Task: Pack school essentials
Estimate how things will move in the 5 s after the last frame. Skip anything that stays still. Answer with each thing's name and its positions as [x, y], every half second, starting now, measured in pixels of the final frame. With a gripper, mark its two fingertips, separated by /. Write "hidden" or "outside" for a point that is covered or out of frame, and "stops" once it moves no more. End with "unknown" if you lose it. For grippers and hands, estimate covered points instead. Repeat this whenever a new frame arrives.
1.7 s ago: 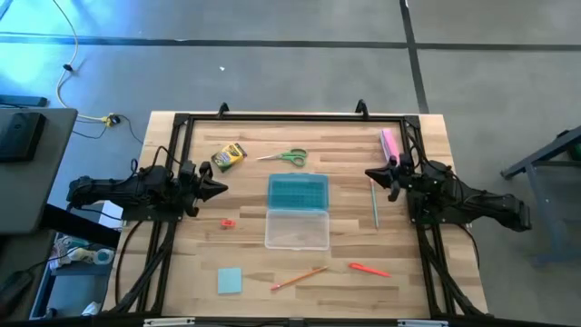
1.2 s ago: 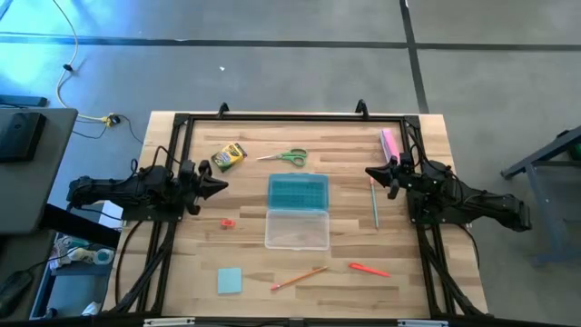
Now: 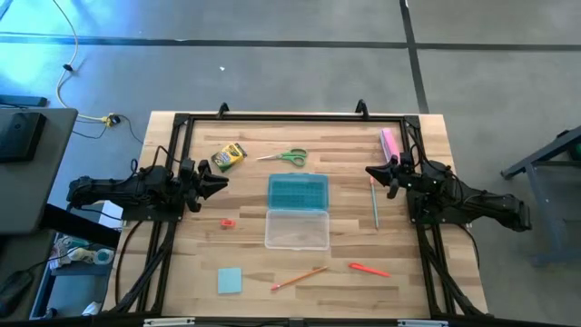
robot's left gripper: [229, 181]/[228, 184] [231, 181]/[229, 186] [227, 165]/[227, 173] [225, 185]/[226, 197] [223, 214]/[222, 225] [222, 218]/[223, 229] [230, 218]/[229, 229] [228, 217]/[228, 228] [227, 218]/[226, 228] [227, 221]/[227, 225] [239, 221]/[239, 225]

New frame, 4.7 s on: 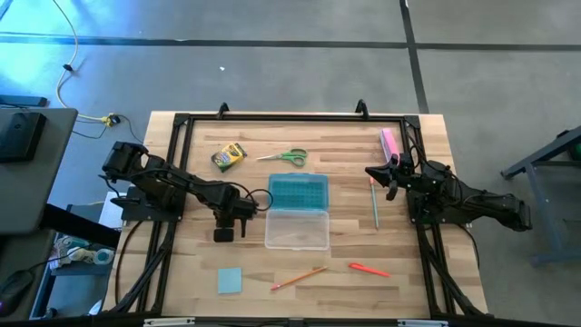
small red pencil sharpener: hidden hidden [285, 207] hidden hidden [281, 227] stops
robot's left gripper: [228, 221]/[228, 225] [258, 218]/[258, 222] [286, 211]/[287, 215] [281, 221]/[282, 225] [280, 220]/[282, 229] [278, 201]/[280, 210] [257, 204]/[261, 212] stops
robot's right gripper: [365, 169]/[365, 169] [365, 169]/[365, 169] [367, 167]/[367, 167] [366, 171]/[366, 171] [366, 182]/[366, 179] [384, 188]/[383, 183] [388, 211]/[388, 207] [373, 240]/[374, 235] [364, 257]/[365, 250] [358, 269]/[359, 257] [355, 272]/[356, 260]

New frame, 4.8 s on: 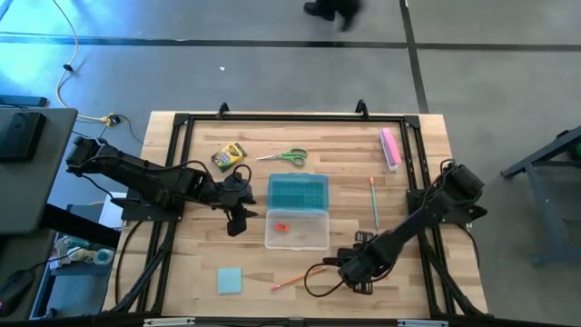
red pen: [369, 269] [369, 269] [364, 276] [334, 269] [303, 248] [302, 245] stops
robot's left gripper: [256, 204]/[257, 215] [256, 204]/[257, 215] [247, 208]/[248, 218] [240, 211]/[242, 220] [240, 211]/[242, 220] [236, 222]/[237, 231] [233, 228]/[233, 238] [239, 210]/[239, 223] [254, 167]/[256, 179] [258, 125]/[261, 137] [265, 124]/[268, 135]
robot's right gripper: [356, 273]/[357, 260] [356, 272]/[358, 261] [355, 270]/[355, 268] [319, 282]/[320, 280] [283, 230]/[283, 228] [290, 237]/[290, 234] [291, 236]/[293, 226] [297, 195]/[301, 185] [314, 144]/[321, 136] [329, 116]/[338, 109] [336, 108]/[344, 101]

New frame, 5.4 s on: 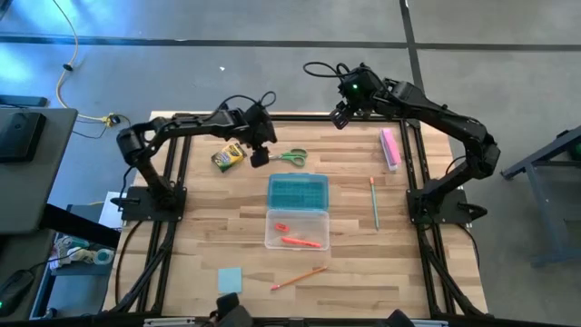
robot's left gripper: [267, 142]/[269, 152] [267, 152]/[269, 162] [266, 154]/[267, 164] [266, 159]/[267, 161] [268, 161]/[268, 161] [268, 160]/[268, 160] [268, 161]/[268, 161] [267, 158]/[267, 159] [269, 159]/[269, 159] stops

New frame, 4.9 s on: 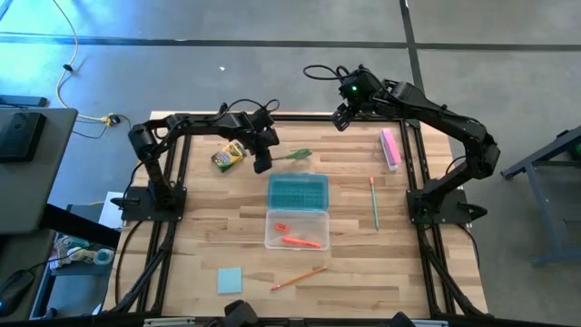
green-handled scissors: [290, 156] [290, 168] [289, 155] [289, 153] [289, 153] [289, 153] [288, 153] [287, 153] [285, 155] [283, 156] [276, 159]
robot's left gripper: [272, 160]/[272, 160] [273, 164]/[273, 164] [284, 148]/[284, 149] [301, 114]/[304, 120] [299, 133]/[301, 138] [298, 138]/[303, 145] [298, 141]/[303, 147] [294, 139]/[299, 144] [294, 144]/[299, 149] [289, 147]/[294, 152] [278, 153]/[282, 158]

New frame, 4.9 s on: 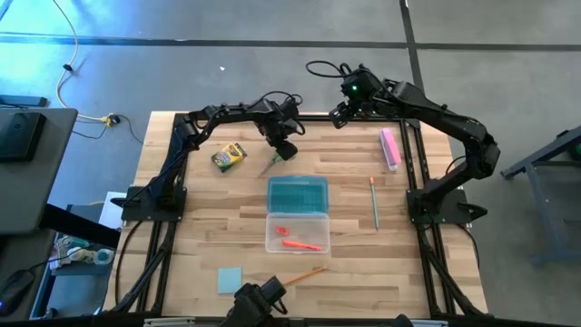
robot's left gripper: [279, 152]/[283, 157] [279, 153]/[284, 157] [279, 152]/[284, 155] [282, 151]/[285, 153] [279, 149]/[283, 152] [276, 146]/[278, 149] [277, 145]/[278, 148] [277, 142]/[278, 143] [282, 147]/[282, 147] [275, 132]/[275, 132] [262, 124]/[262, 124]

